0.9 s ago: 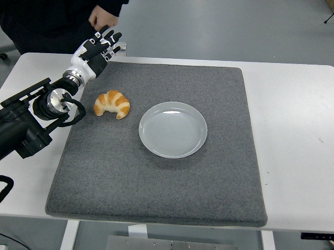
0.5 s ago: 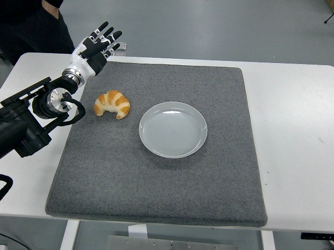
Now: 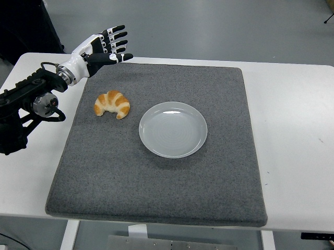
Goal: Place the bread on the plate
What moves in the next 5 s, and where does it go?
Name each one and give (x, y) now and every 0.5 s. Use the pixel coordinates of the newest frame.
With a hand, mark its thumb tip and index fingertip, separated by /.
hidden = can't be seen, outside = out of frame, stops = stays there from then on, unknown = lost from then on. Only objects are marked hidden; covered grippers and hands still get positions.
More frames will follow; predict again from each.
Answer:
croissant: (112, 104) (112, 104) (112, 104) (112, 104) (112, 104) (113, 104) (113, 103) (114, 84) (112, 49) (129, 45) (162, 78)
white and black robot hand: (133, 56)/(124, 27) (115, 86)/(126, 48) (106, 112)/(128, 79) (109, 115)/(128, 83) (114, 114)/(130, 86) (117, 114)/(130, 97) (118, 112)/(130, 100) (120, 93)/(132, 81) (118, 60)/(132, 47) (134, 56)/(150, 43) (164, 89)/(183, 79)

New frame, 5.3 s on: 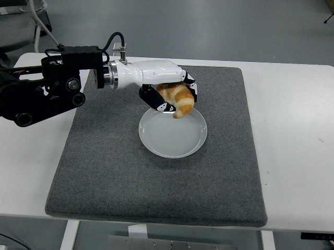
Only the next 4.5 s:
croissant: (175, 98) (169, 117) (163, 127) (166, 131) stops
white and black robot hand: (175, 109)/(196, 101) (169, 126)/(188, 119) (162, 135)/(180, 130) (166, 138)/(184, 133) (166, 137)/(187, 130) (169, 135)/(203, 112) (179, 111)/(207, 72) (175, 67)/(184, 18) (137, 38)/(126, 3) (114, 31)/(100, 15)

